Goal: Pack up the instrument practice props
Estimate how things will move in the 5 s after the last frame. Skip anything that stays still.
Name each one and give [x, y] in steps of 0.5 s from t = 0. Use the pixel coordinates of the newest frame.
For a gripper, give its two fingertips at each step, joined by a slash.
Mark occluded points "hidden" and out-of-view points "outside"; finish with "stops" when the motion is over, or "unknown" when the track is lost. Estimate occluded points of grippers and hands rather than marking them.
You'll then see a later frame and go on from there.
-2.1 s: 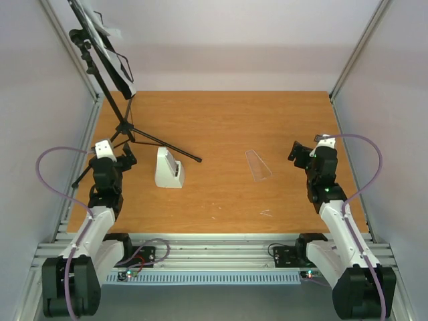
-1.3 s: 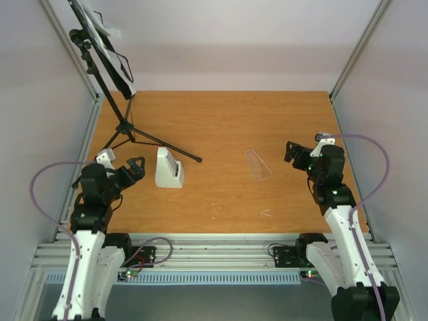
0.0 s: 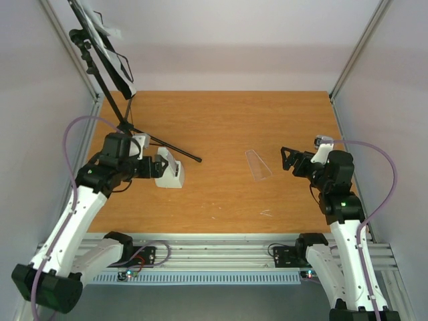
white metronome: [169, 170] [169, 170] [169, 170] [172, 171] [185, 179] [201, 189] [204, 192] stops
robot's left gripper: [144, 163]/[167, 163] [149, 156]/[168, 157] [154, 152]/[169, 155] [158, 152]/[169, 154] [179, 160]/[188, 165] [204, 168]/[210, 177] [197, 163]/[210, 185] [157, 180]/[180, 192] [155, 196]/[177, 199] [173, 205]/[186, 207] [176, 200]/[187, 201]
robot's right gripper: [280, 153]/[304, 149] [280, 154]/[304, 150] [280, 154]/[304, 150] [279, 154]/[303, 151] [273, 156]/[296, 152] [267, 160]/[288, 153] [267, 160]/[289, 154] [249, 178]/[265, 167] [230, 192]/[243, 184] [225, 193]/[234, 188] [224, 193]/[232, 189]

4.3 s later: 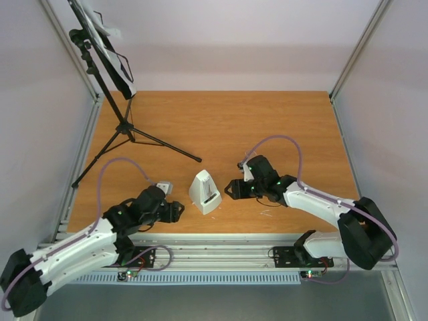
robot's left gripper: [169, 206]/[184, 208] [175, 201]/[188, 202] [177, 199]/[189, 200] [186, 191]/[198, 192] [186, 185]/[199, 186] [179, 146]/[201, 156] [202, 162]/[219, 173] [202, 163]/[215, 172] stops
robot's right gripper: [225, 194]/[235, 188] [225, 193]/[234, 189] [221, 196]/[229, 192] [224, 205]/[231, 200] [229, 201]/[237, 195] [234, 197]/[250, 180] [218, 205]/[228, 181] [208, 204]/[218, 178] [209, 199]/[220, 174] [210, 194]/[223, 171] [211, 193]/[224, 169]

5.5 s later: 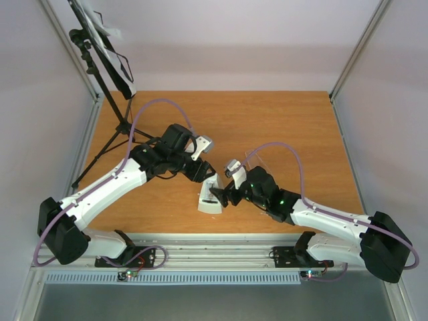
robot's right gripper: [212, 192]/[225, 170] [213, 192]/[225, 170] [212, 195]/[223, 172] [213, 198]/[223, 174] [213, 201]/[222, 178] [211, 202]/[220, 178] [209, 200]/[219, 176] [208, 199]/[219, 175] [211, 197]/[221, 174] stops

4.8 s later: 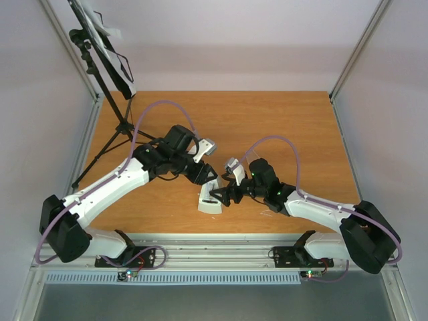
robot's right gripper: [211, 196]/[220, 175] [212, 196]/[220, 176] [211, 195]/[219, 175] [209, 194]/[216, 174] [208, 194]/[215, 173] [208, 194]/[215, 172] [213, 197]/[219, 172] [215, 204]/[225, 180] [211, 202]/[226, 180] [213, 196]/[229, 177] [214, 194]/[231, 175]

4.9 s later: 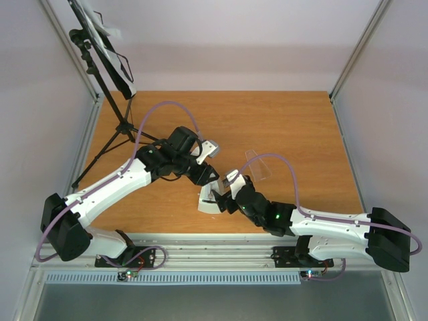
robot's left gripper: [210, 170]/[218, 177] [210, 170]/[218, 177] [209, 169]/[217, 176] [193, 158]/[208, 169] [187, 193]/[202, 200] [192, 202]/[205, 210] [201, 208]/[213, 217] [205, 205]/[219, 214] [176, 160]/[197, 167] [161, 153]/[185, 165] [156, 155]/[181, 168]
robot's right gripper: [214, 194]/[231, 175] [213, 193]/[231, 174] [213, 192]/[231, 173] [239, 183]/[262, 168] [248, 182]/[270, 174] [247, 181]/[269, 174] [249, 182]/[271, 174] [251, 181]/[272, 173] [245, 173]/[261, 165] [248, 177]/[259, 171] [248, 177]/[255, 174]

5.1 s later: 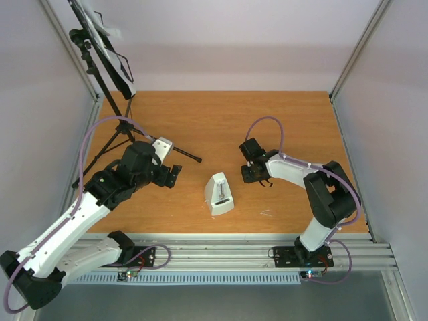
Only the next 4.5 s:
clear plastic metronome cover: hidden hidden hidden hidden [232, 157] [225, 171] [218, 174] [215, 175] stops
robot's left gripper: [156, 155]/[180, 168] [156, 155]/[180, 167] [156, 155]/[180, 167] [155, 154]/[179, 167] [170, 157]/[189, 174] [191, 162]/[199, 179] [198, 155]/[205, 165] [202, 153]/[210, 160] [206, 155]/[211, 161] [207, 157]/[212, 162]
robot's right gripper: [249, 177]/[254, 174] [250, 176]/[253, 174] [251, 175]/[252, 174] [253, 162]/[254, 161] [235, 174]/[235, 173] [235, 188]/[234, 188] [229, 190]/[229, 189] [226, 190]/[226, 189] stops

